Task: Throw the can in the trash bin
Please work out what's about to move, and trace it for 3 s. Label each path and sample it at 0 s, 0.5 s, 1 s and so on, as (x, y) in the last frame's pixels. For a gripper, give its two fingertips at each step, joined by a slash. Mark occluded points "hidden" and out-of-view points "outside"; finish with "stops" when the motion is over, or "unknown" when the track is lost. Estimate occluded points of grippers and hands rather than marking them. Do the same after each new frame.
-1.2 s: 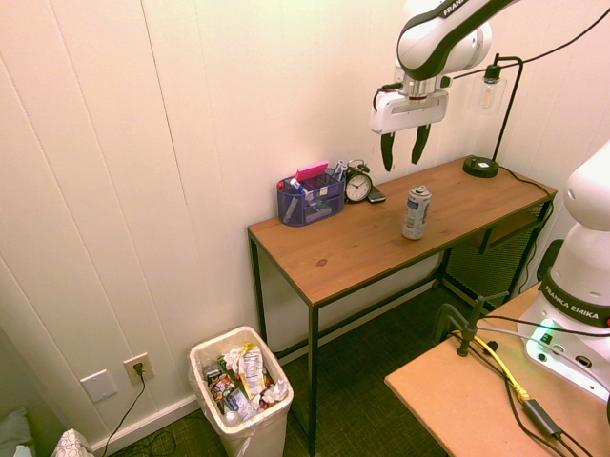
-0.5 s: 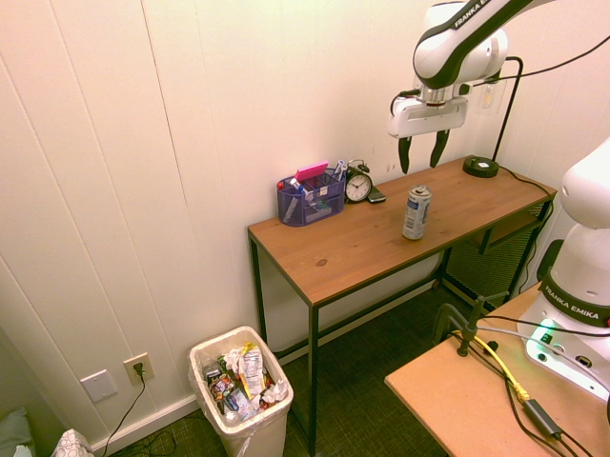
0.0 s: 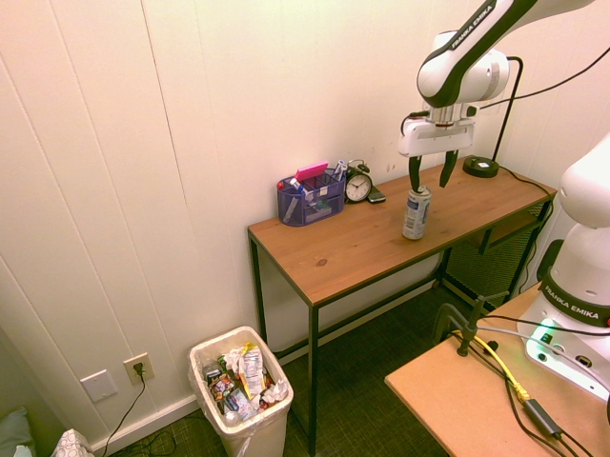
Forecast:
silver and blue can: (417, 212) (414, 209) (411, 206) (405, 202) (349, 194) (276, 227) (252, 251)
robot gripper: (416, 191)/(442, 187) (411, 193)/(435, 188) (407, 195)/(428, 190) (399, 196)/(418, 191) (342, 190)/(361, 180) (266, 225)/(286, 211) (243, 248)/(262, 235)

